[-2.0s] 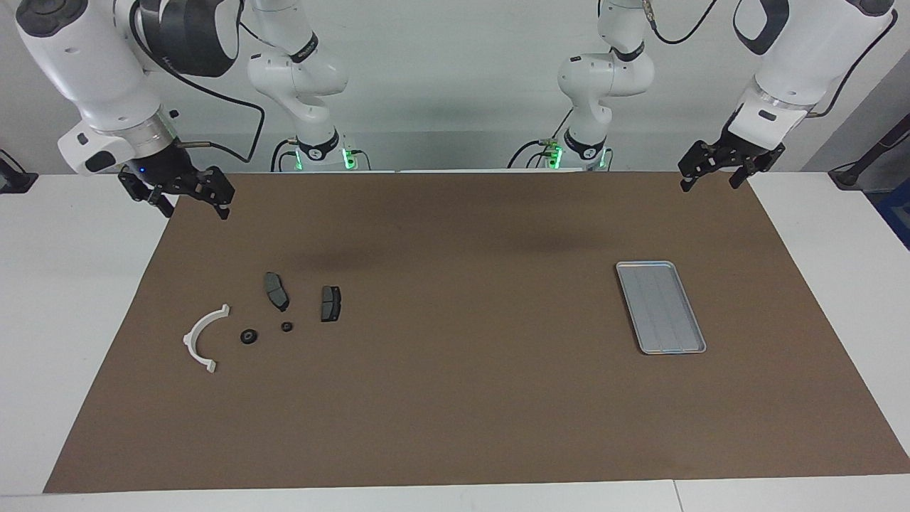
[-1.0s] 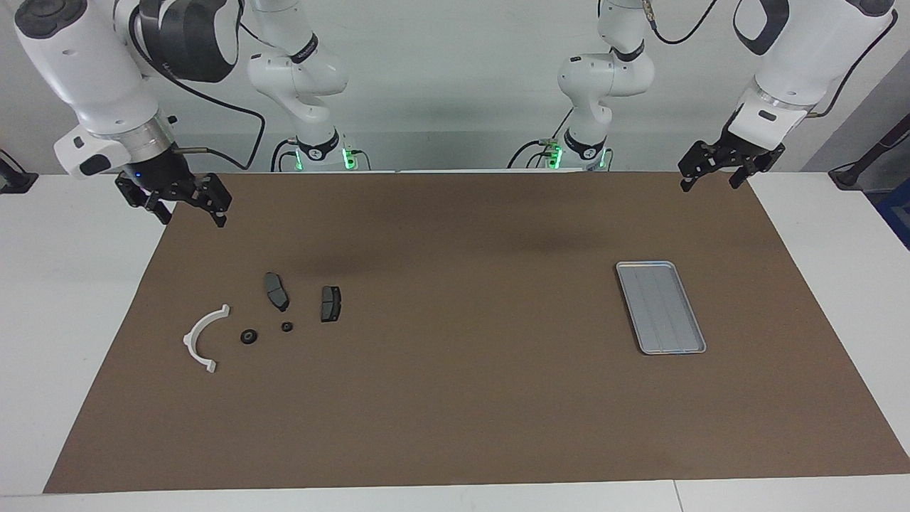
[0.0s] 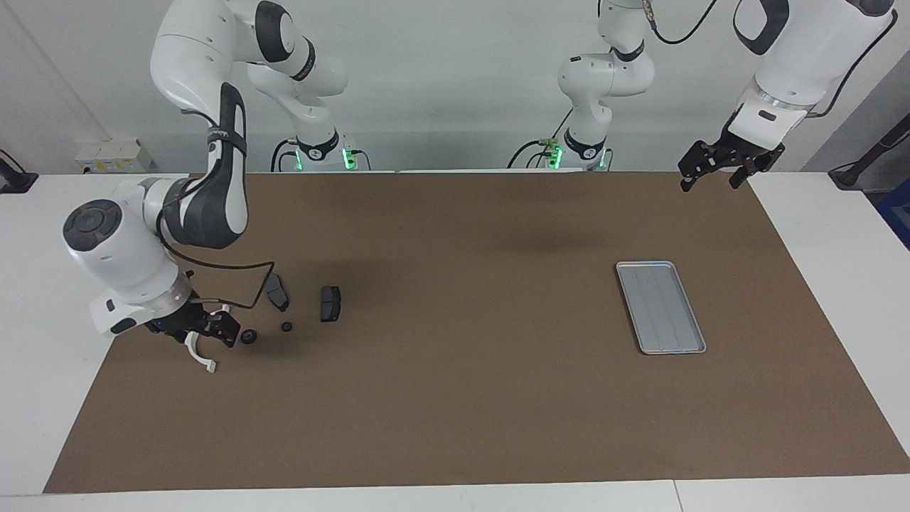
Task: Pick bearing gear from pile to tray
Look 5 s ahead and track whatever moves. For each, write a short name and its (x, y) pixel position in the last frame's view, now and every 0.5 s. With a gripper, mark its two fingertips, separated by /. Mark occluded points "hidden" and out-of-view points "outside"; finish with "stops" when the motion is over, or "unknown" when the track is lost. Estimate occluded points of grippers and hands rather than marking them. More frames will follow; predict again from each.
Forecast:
larger black bearing gear: (249, 336) (249, 336) hidden (249, 336) (249, 336) (249, 336) (249, 336) (248, 337) (246, 339) (242, 338) (316, 328)
robot's left gripper: (688, 187)/(733, 184) (688, 187)/(733, 184) (688, 187)/(733, 184) (688, 187)/(733, 184) (688, 187)/(733, 184) (685, 186)/(730, 183) (690, 187)/(735, 184) (688, 188)/(734, 184) (688, 189)/(733, 185) (684, 193)/(729, 189) (660, 196)/(703, 191)
robot's right gripper: (186, 340)/(231, 344) (204, 356)/(248, 359) (225, 355)/(264, 356) (223, 340)/(261, 341) (227, 336)/(264, 336) (229, 336)/(265, 336) (231, 336)/(267, 336) (239, 337)/(262, 337) (242, 338)/(257, 338) (220, 343)/(238, 343) (326, 327)/(344, 328)

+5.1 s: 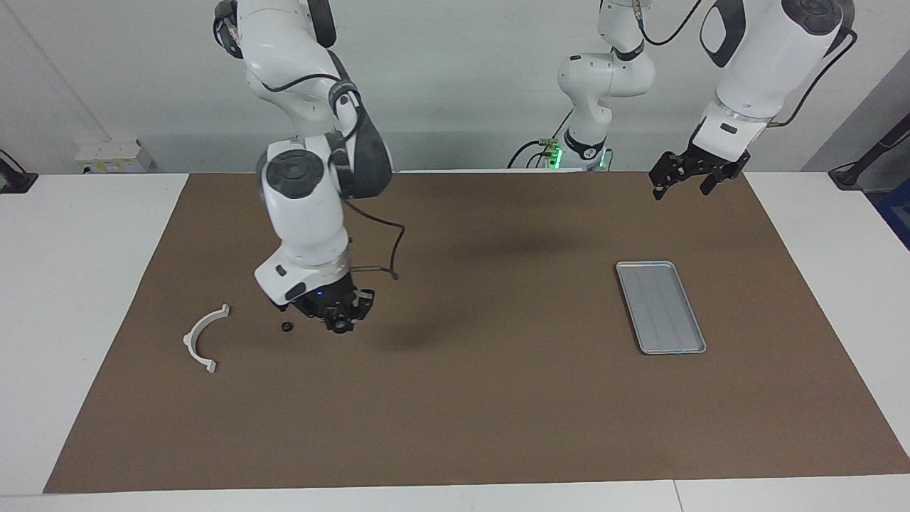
larger black bearing gear: (340, 326) (419, 313) (451, 315) (457, 318) (451, 322) stops
robot's left gripper: (656, 197)/(699, 192) (647, 202)/(687, 195) (645, 205)/(684, 197) (635, 213)/(673, 204) (634, 218)/(671, 208) (621, 226)/(658, 216) (594, 257)/(629, 243) (497, 293)/(529, 274) (449, 327)/(482, 307) (439, 328)/(469, 306) (438, 330)/(468, 308)
robot's right gripper: (353, 322)/(371, 323) (414, 314)/(430, 316) (444, 315)/(460, 319) (449, 318)/(464, 322) (444, 322)/(458, 326) (436, 319)/(466, 327) (385, 330)/(426, 339) (256, 339)/(304, 343) (217, 341)/(264, 342) (245, 335)/(290, 335) (258, 328)/(300, 328)

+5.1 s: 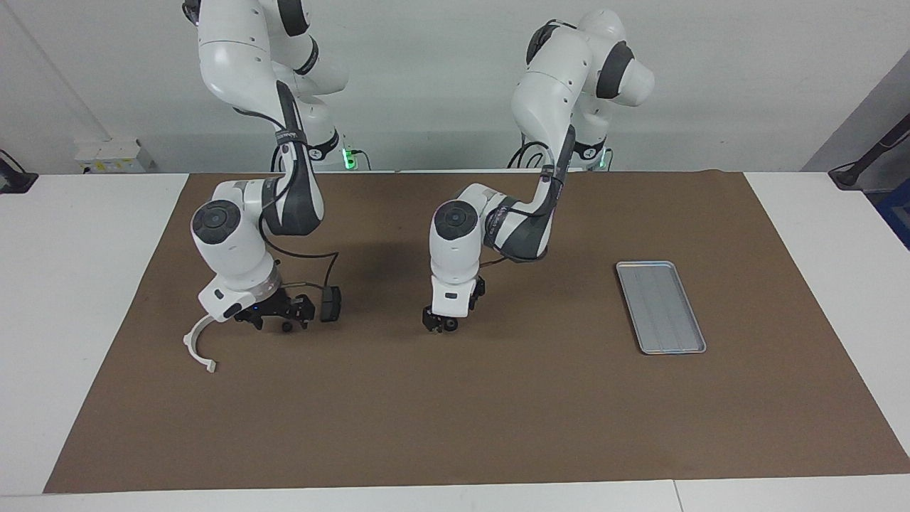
larger black bearing gear: (451, 324) (451, 324) (451, 324) (450, 324) (446, 327) (445, 327) (457, 328) (501, 319) (581, 304) (635, 299) (644, 293)
smaller black bearing gear: (286, 326) (286, 326) (286, 326) (286, 326) (286, 326) (286, 326) (288, 327) (284, 330) (307, 323) (385, 296) (444, 278)
robot's left gripper: (438, 330)/(467, 309) (437, 328)/(462, 311) (438, 328)/(459, 314) (439, 328)/(458, 315) (442, 333)/(461, 319) (444, 333)/(460, 321) (447, 331)/(458, 322) (501, 320)/(513, 311) (593, 304)/(607, 297) (642, 309)/(656, 306) (638, 299)/(652, 297)
robot's right gripper: (261, 327)/(302, 326) (268, 325)/(309, 324) (269, 324)/(310, 323) (270, 326)/(310, 325) (275, 326)/(308, 325) (279, 327)/(304, 326) (286, 331)/(296, 330) (284, 333)/(294, 332) (286, 323)/(297, 323) (382, 296)/(393, 298) (441, 271)/(451, 273)

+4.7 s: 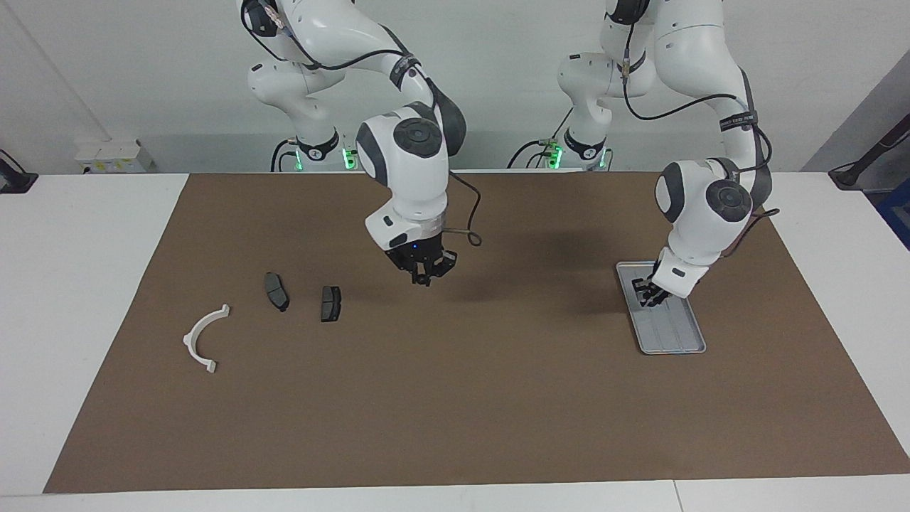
smaller black bearing gear: (421, 282) (458, 276) (464, 286) (469, 296) (471, 302) (471, 303) (471, 303) hidden hidden hidden hidden
robot's left gripper: (644, 305)/(658, 302) (642, 296)/(656, 294) (642, 294)/(655, 292) (635, 294)/(664, 290) (624, 299)/(660, 294) (587, 299)/(622, 292) (518, 294)/(553, 284) (455, 317)/(489, 303) (458, 323)/(489, 309) (456, 321)/(484, 307) (453, 319)/(480, 305)
robot's right gripper: (413, 283)/(423, 285) (451, 274)/(461, 276) (462, 288)/(471, 290) (466, 296)/(475, 298) (463, 302)/(476, 305) (445, 302)/(478, 312) (347, 341)/(386, 349) (206, 343)/(254, 347) (126, 271)/(179, 280) (171, 189)/(224, 192) (192, 190)/(246, 191)

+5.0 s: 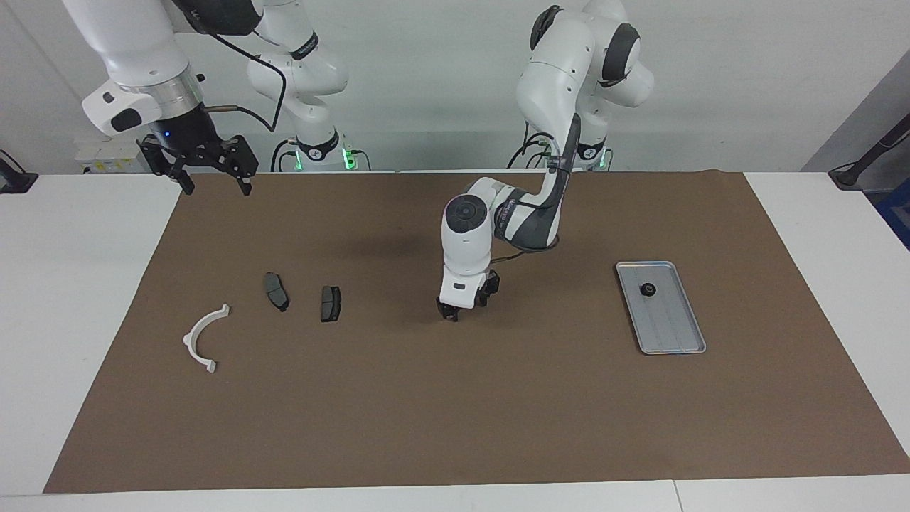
smaller black bearing gear: hidden hidden hidden (499, 310) (585, 319) (644, 324) (668, 324) stops
robot's left gripper: (454, 319)/(480, 305) (456, 315)/(474, 306) (465, 310)/(473, 305) (501, 313)/(509, 308) (602, 327)/(612, 323) (654, 333)/(663, 330) (675, 329)/(684, 326) (671, 330)/(680, 328) (665, 331)/(688, 325) (677, 312)/(714, 303) (702, 229)/(740, 221)
robot's right gripper: (192, 190)/(245, 191) (194, 190)/(247, 190) (193, 189)/(246, 190) (191, 189)/(244, 190) (190, 189)/(243, 191) (189, 188)/(240, 192) (184, 187)/(235, 192) (179, 186)/(230, 191) (175, 178)/(227, 183) (175, 177)/(227, 182) (181, 182)/(232, 187)

